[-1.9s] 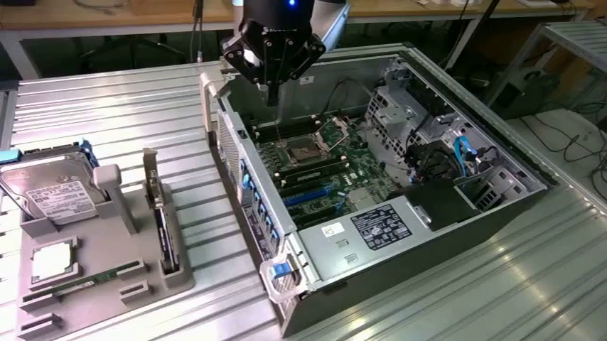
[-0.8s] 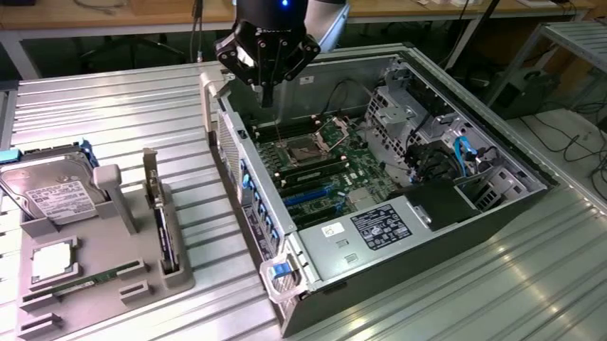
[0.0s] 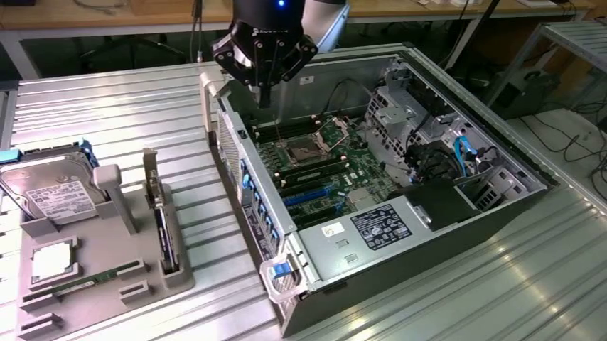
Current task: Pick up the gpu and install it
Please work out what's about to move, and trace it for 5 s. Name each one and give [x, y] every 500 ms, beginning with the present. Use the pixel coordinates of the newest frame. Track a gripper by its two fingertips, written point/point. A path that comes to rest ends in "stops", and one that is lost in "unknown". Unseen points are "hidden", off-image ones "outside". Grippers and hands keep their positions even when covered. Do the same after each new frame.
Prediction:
gripper: [263, 104]/[263, 104] [261, 104]/[261, 104] [260, 104]/[259, 105] [258, 105]/[258, 105] [257, 105]/[256, 105] [256, 106]/[255, 106] [255, 106]/[254, 106] [253, 106]/[253, 106] stops

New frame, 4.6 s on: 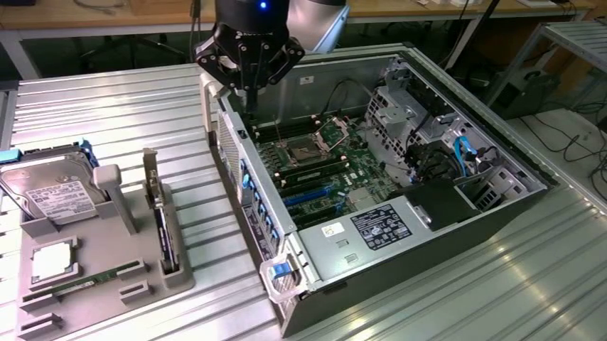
gripper: [251, 107]/[250, 107] [249, 108]/[249, 108] [248, 108]/[248, 108] [246, 109]/[246, 109] [244, 109]/[243, 109] [241, 110]/[240, 110] [238, 111]/[237, 111] [235, 112]/[234, 112] [232, 113]/[231, 113] [229, 114]/[229, 114] [226, 115]/[226, 115]

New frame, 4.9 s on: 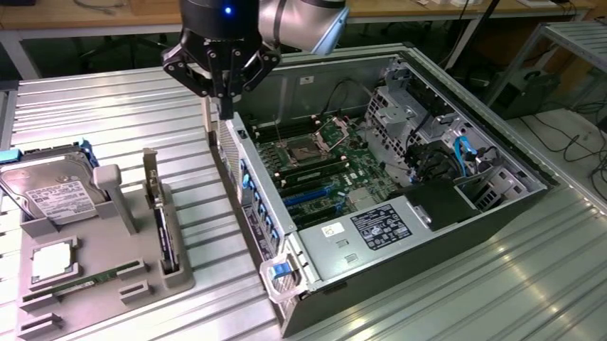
gripper: [227, 115]/[226, 115] [224, 116]/[224, 116] [221, 117]/[221, 117] [219, 118]/[219, 118] [217, 119]/[216, 119] [215, 120]/[214, 120] [213, 121]/[213, 121] [211, 121]/[211, 121] [209, 122]/[208, 122] [207, 124]/[206, 124] [204, 125]/[204, 125]

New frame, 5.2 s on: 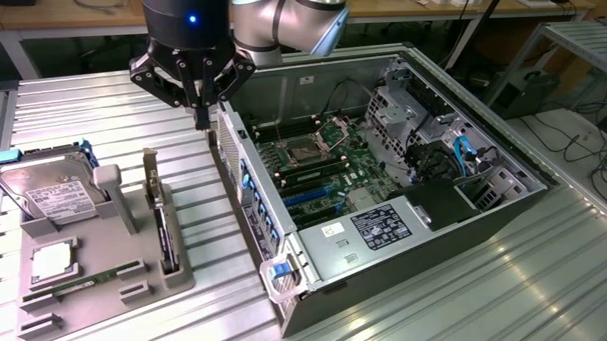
gripper: [203, 125]/[203, 125] [202, 126]/[201, 126] [200, 127]/[200, 127] [199, 128]/[198, 128] [196, 129]/[196, 129] [193, 133]/[193, 133] [190, 136]/[189, 136] [187, 138]/[186, 138] [184, 140]/[184, 141] [182, 142]/[181, 142] [179, 144]/[179, 144]

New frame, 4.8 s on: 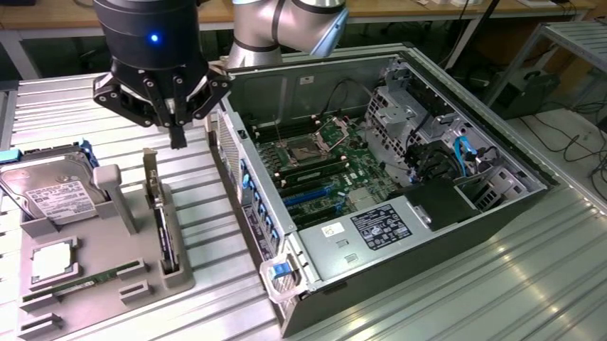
gripper: [180, 143]/[179, 144] [177, 145]/[177, 145] [174, 148]/[174, 148] [171, 149]/[170, 149] [167, 151]/[166, 152] [163, 154]/[162, 154] [159, 156]/[159, 156] [156, 158]/[155, 158] [153, 160]/[152, 160] [148, 163]/[148, 163] [145, 164]/[145, 164]

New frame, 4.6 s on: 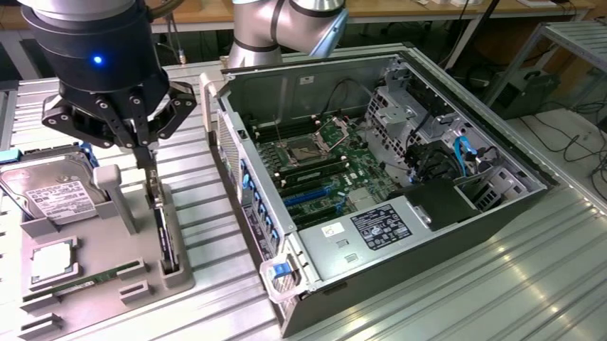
gripper: [148, 163]/[147, 163] [145, 165]/[144, 165] [143, 166]/[142, 167] [141, 167]/[141, 168] [141, 168]/[141, 168] [141, 168]/[141, 168] [144, 167]/[137, 169] [156, 164]/[125, 170] [161, 162]/[120, 170] [162, 166]/[122, 175] [163, 167]/[122, 176]

